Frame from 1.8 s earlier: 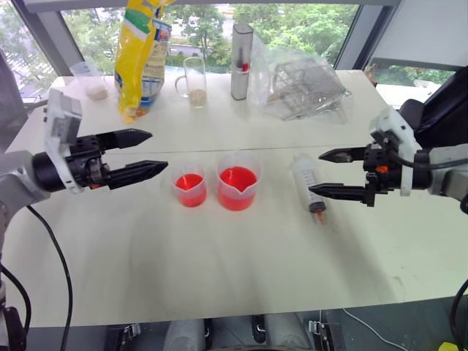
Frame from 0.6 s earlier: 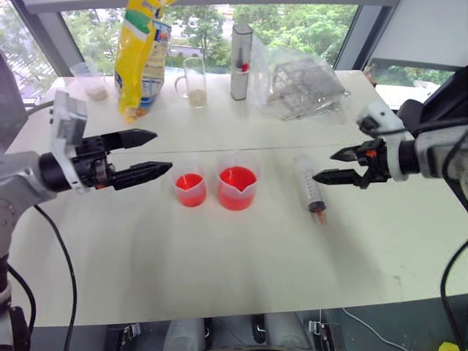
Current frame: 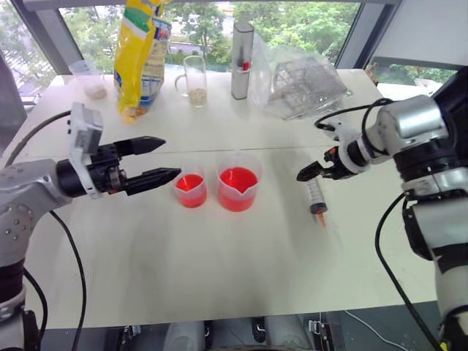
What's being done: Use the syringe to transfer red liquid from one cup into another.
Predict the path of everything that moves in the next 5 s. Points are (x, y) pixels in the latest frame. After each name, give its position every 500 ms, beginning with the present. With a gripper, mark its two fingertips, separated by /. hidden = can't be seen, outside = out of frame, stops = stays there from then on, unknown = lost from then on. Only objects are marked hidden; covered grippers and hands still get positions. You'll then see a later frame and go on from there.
clear syringe with orange tip: (309, 186) (309, 186) (306, 184) (306, 107) (254, 88) (233, 139) (230, 148) stops
left gripper: (166, 141)/(181, 170) (164, 146)/(181, 175) (164, 145)/(183, 174) (166, 117)/(183, 145) (179, 94)/(192, 124) (194, 86)/(206, 117) (216, 102)/(228, 132) (224, 114)/(230, 126) (226, 115)/(230, 122) (227, 112)/(231, 117) (227, 107)/(231, 112)
right gripper: (313, 172)/(296, 179) (309, 174)/(289, 184) (303, 171)/(293, 182) (301, 97)/(292, 102) (254, 79)/(237, 88) (236, 135)/(219, 147) (233, 142)/(216, 156) stops

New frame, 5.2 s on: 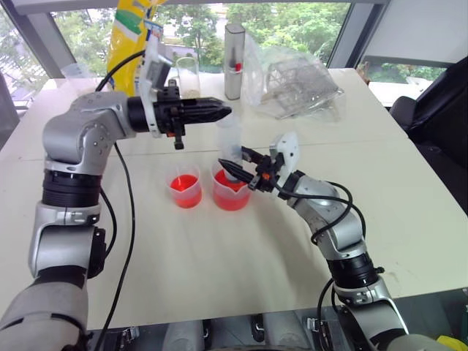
clear syringe with orange tip: (230, 146) (230, 145) (226, 143) (226, 115) (185, 98) (172, 127) (170, 137) (170, 138) (168, 137) (167, 136) (171, 129)
left gripper: (227, 105)/(232, 110) (227, 103)/(232, 108) (219, 97)/(230, 122) (165, 84)/(179, 109) (137, 72)/(152, 97) (143, 64)/(159, 88) (152, 73)/(164, 89) (157, 85)/(162, 90) (156, 87)/(160, 93) (156, 89)/(161, 95) (159, 81)/(174, 102)
right gripper: (233, 145)/(218, 159) (233, 144)/(218, 158) (230, 141)/(214, 156) (229, 114)/(212, 129) (188, 99)/(169, 113) (175, 125)/(157, 140) (173, 134)/(156, 150) (173, 135)/(156, 152) (170, 132)/(153, 148) (167, 129)/(151, 146) (172, 119)/(154, 135)

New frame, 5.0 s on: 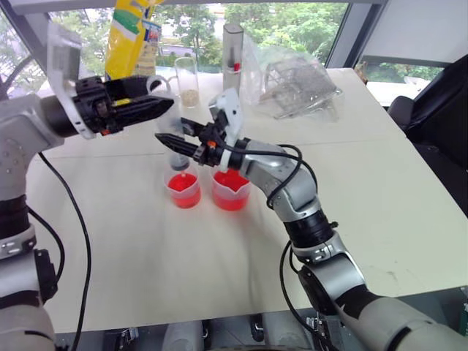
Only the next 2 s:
clear syringe with orange tip: (171, 129) (210, 96) (263, 57) (299, 155) (302, 184)
left gripper: (159, 81)/(174, 102) (155, 92)/(172, 117) (156, 121)/(171, 145) (168, 127)/(183, 153) (173, 133)/(189, 160)
right gripper: (172, 119)/(154, 135) (210, 90)/(195, 99) (261, 54)/(249, 56) (298, 147)/(286, 153) (303, 174)/(284, 181)

